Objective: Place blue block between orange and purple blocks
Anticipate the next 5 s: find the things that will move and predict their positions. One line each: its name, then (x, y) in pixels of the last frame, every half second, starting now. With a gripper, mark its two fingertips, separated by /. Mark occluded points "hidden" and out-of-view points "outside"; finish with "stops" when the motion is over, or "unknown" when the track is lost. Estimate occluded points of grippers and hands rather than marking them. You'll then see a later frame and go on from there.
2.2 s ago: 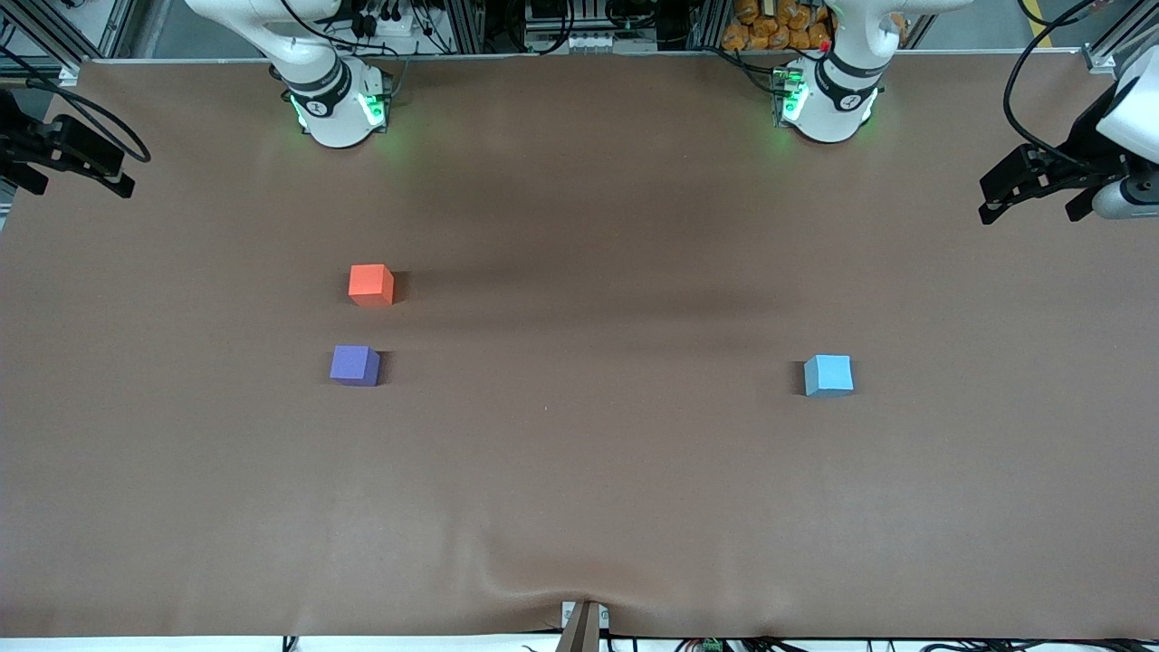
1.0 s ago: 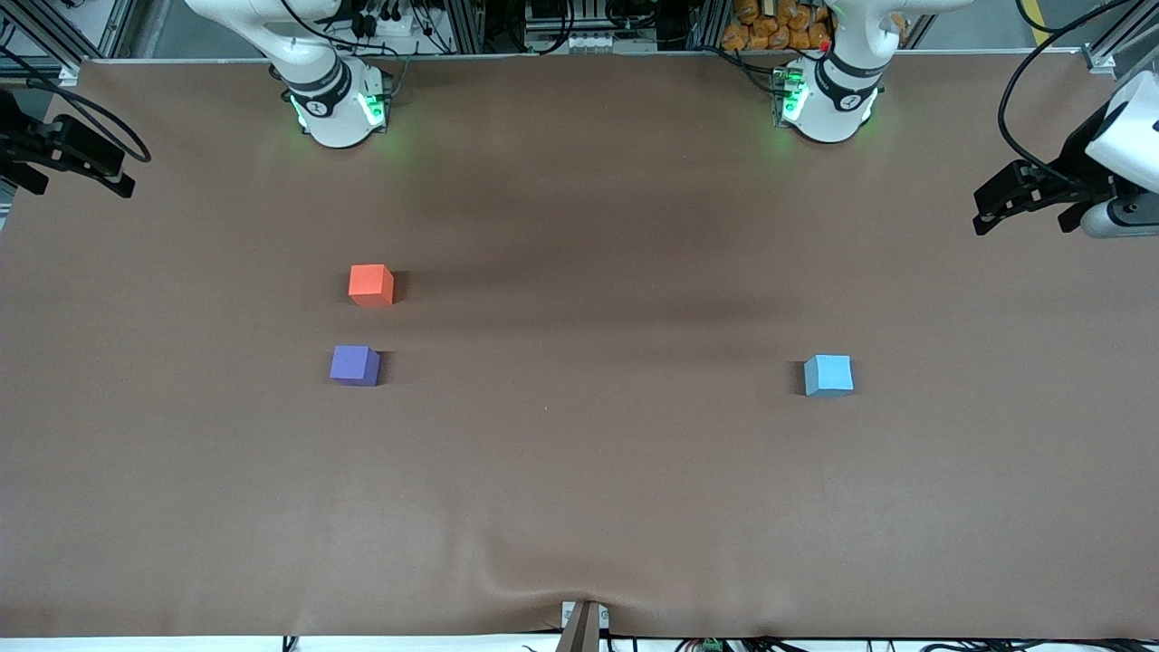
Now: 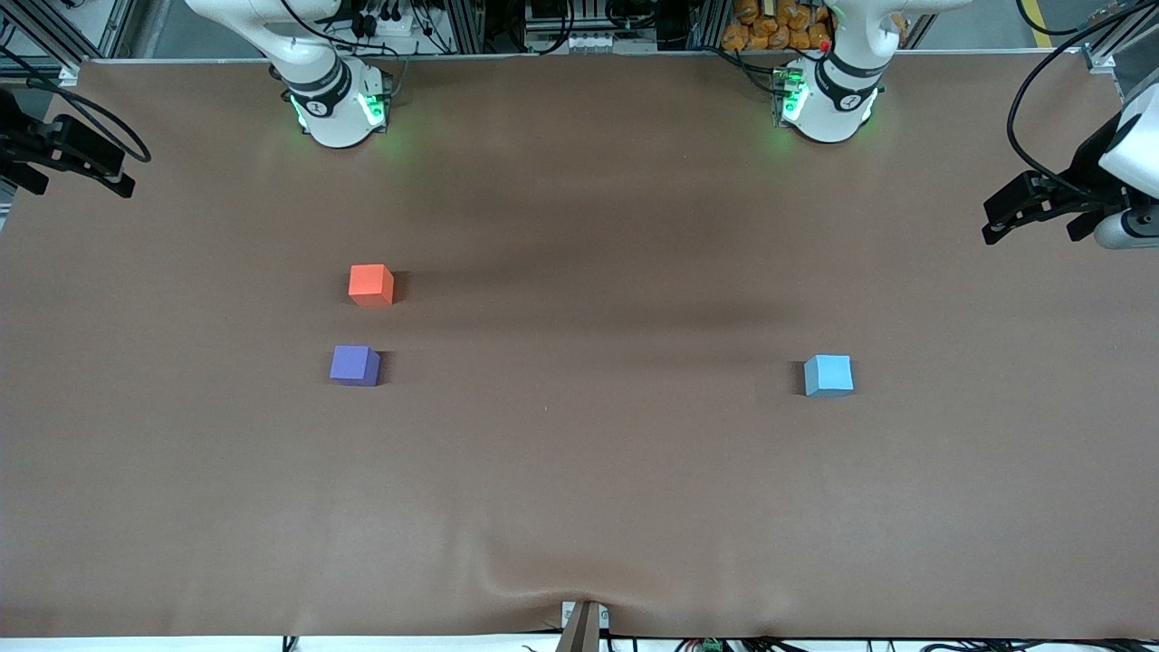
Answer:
light blue block: (828, 375) (828, 375) (828, 375) (828, 375) (828, 375) (828, 375) (828, 375) (828, 375) (824, 376) (775, 377) (710, 377)
robot's left gripper: (990, 238)/(1067, 234) (983, 245)/(1059, 241) (960, 278)/(1032, 275) (924, 312)/(990, 310) (886, 335)/(944, 334) (843, 362)/(895, 362) (820, 368)/(870, 370) (811, 370)/(859, 372) (809, 377)/(844, 378) (774, 380)/(802, 384) (652, 357)/(681, 366)

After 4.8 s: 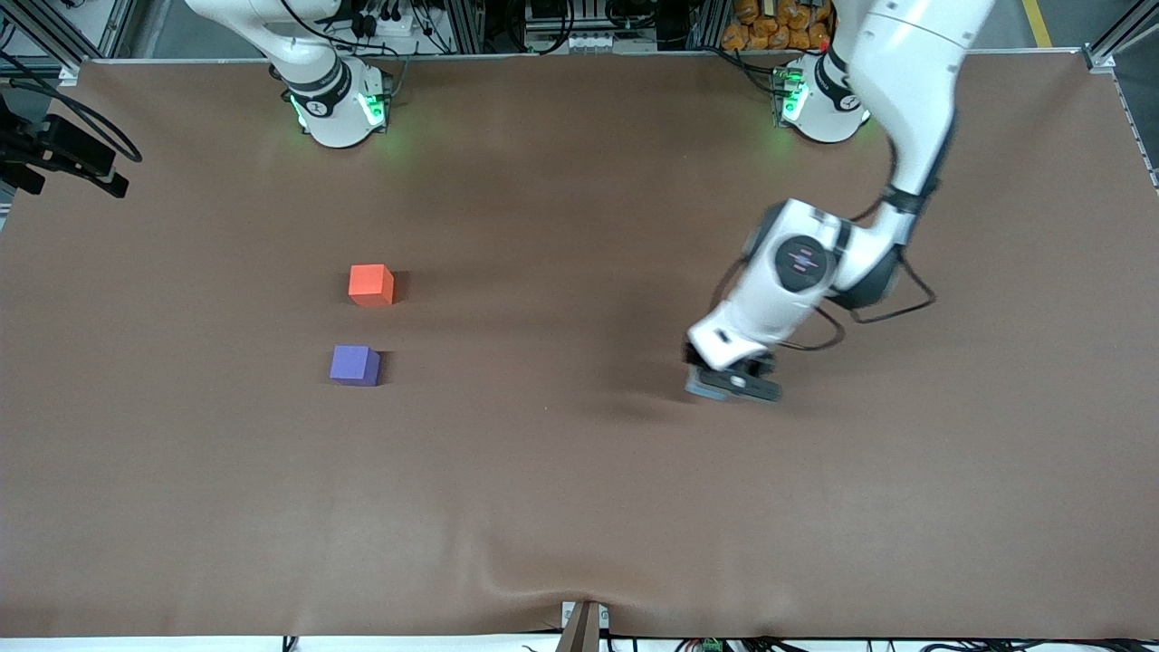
light blue block: (710, 377) hidden hidden (513, 295) stops
robot's left gripper: (698, 371)/(727, 378) (576, 320)/(604, 329) (519, 298)/(545, 306) (498, 292)/(524, 299) (487, 287)/(531, 296) (501, 283)/(554, 285) (679, 274)/(751, 265) (924, 273)/(999, 255) (922, 265)/(990, 253) (941, 222)/(1012, 212) (990, 225)/(1062, 212)
robot's right gripper: (45, 188)/(123, 190) (47, 188)/(124, 191) (50, 191)/(128, 193) (59, 198)/(135, 201) (65, 201)/(140, 203) (110, 222)/(183, 221) (188, 240)/(258, 233) (346, 270)/(408, 266) (428, 289)/(483, 288) (472, 290)/(520, 292) (492, 287)/(538, 290)

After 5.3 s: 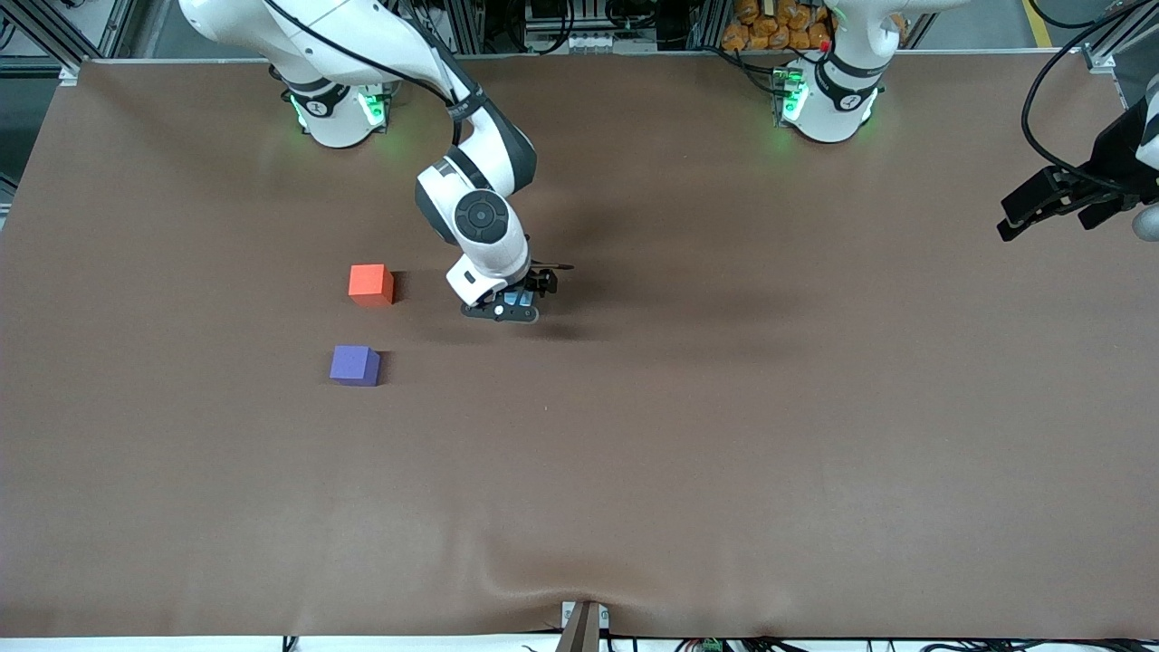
light blue block: (513, 295) (505, 297) (466, 302) (397, 306) (368, 316) (357, 320) stops
robot's left gripper: (1006, 234)/(1080, 223) (1000, 240)/(1075, 229) (993, 244)/(1068, 235) (995, 244)/(1070, 234) (993, 244)/(1068, 234) (987, 243)/(1063, 234) (985, 244)/(1060, 235) stops
robot's right gripper: (495, 289)/(541, 292) (506, 292)/(534, 294) (447, 286)/(477, 288) (379, 297)/(410, 299) (348, 307)/(378, 308) (339, 312)/(368, 313) (343, 317)/(372, 318) stops

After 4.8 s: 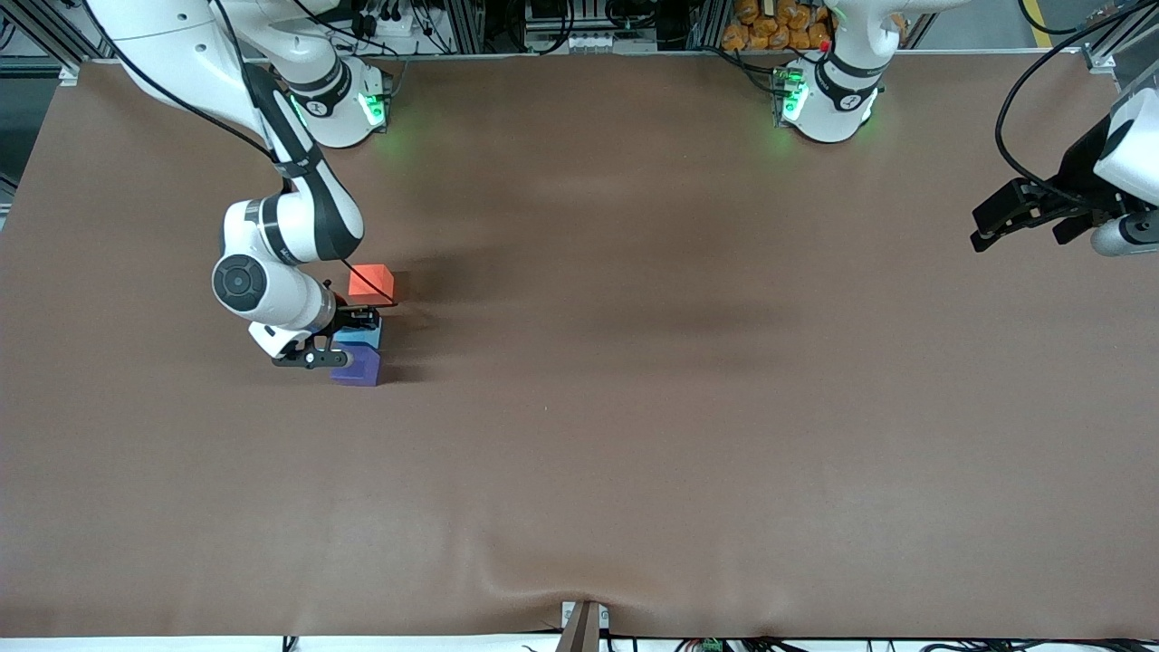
robot's left gripper: (979, 245)/(1054, 237) (977, 247)/(1052, 239) (977, 248)/(1051, 240) (963, 250)/(1038, 243) (952, 248)/(1027, 243) (952, 249)/(1027, 244) (953, 249)/(1028, 244) (954, 249)/(1029, 244) (956, 250)/(1031, 244) (947, 254)/(1021, 249) (934, 252)/(1008, 249)
robot's right gripper: (343, 325)/(370, 325) (345, 326)/(372, 325) (332, 319)/(378, 319) (306, 315)/(359, 315) (231, 319)/(295, 319) (121, 251)/(194, 252) (115, 194)/(188, 202) (100, 196)/(173, 203) (91, 199)/(167, 202) stops

